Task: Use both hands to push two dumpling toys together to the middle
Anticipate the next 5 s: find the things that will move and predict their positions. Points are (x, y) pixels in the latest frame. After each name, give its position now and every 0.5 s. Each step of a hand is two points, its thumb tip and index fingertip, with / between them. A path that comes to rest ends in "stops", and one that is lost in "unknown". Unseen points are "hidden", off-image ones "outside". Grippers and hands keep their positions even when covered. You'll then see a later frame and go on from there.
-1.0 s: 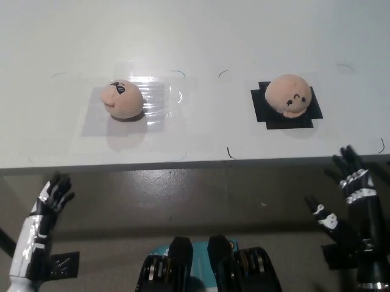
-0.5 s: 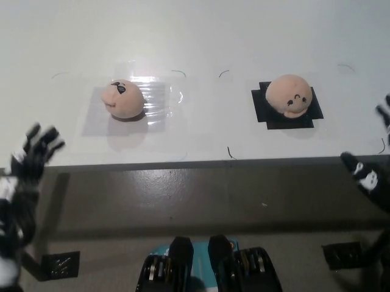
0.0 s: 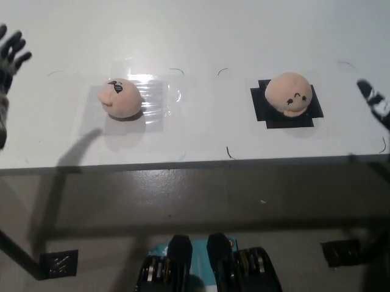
plush dumpling with sunglasses and grin: (121, 97) (121, 97) (121, 97) (121, 97) (121, 97) (124, 98) (140, 100) (140, 100) (170, 104) (185, 107) (189, 105)
plush dumpling with smiling face: (289, 94) (289, 94) (289, 94) (289, 94) (289, 94) (289, 94) (289, 94) (286, 92) (243, 97) (233, 99) (227, 100)
left robot hand: (4, 26)/(19, 32) (6, 4)/(25, 5) (62, 0)/(74, 0) (80, 2)/(91, 6) (79, 17)/(86, 24) (102, 39)/(106, 46) (128, 49)/(132, 55) (126, 51)/(131, 57) (158, 52)/(163, 58) (177, 54)/(182, 59) (185, 45)/(190, 51)
right robot hand: (360, 82)/(389, 46) (357, 29)/(389, 12) (345, 38)/(383, 21) (334, 46)/(369, 29) (330, 47)/(364, 31) (315, 52)/(348, 38) (299, 74)/(329, 61) (289, 72)/(316, 63) (241, 78)/(267, 67) (232, 78)/(257, 68) (221, 80)/(247, 69)

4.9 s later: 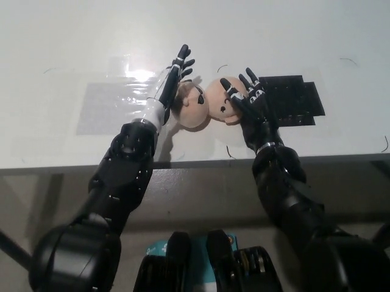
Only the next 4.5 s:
plush dumpling with sunglasses and grin: (189, 105) (187, 106) (169, 105) (176, 108) stops
left robot hand: (185, 45)/(190, 50) (185, 47)/(188, 52) (149, 50)/(151, 63) (140, 58)/(144, 70) (128, 82)/(133, 92) (94, 135)/(102, 142) (58, 206)/(68, 211) (68, 228)/(75, 234) (73, 228)/(79, 235) (71, 226)/(78, 233)
right robot hand: (222, 79)/(247, 69) (216, 83)/(243, 68) (239, 68)/(271, 40) (254, 85)/(286, 55) (293, 111)/(334, 67) (319, 172)/(365, 109) (307, 248)/(347, 185) (293, 259)/(321, 222) (306, 251)/(335, 224) (308, 247)/(336, 220)

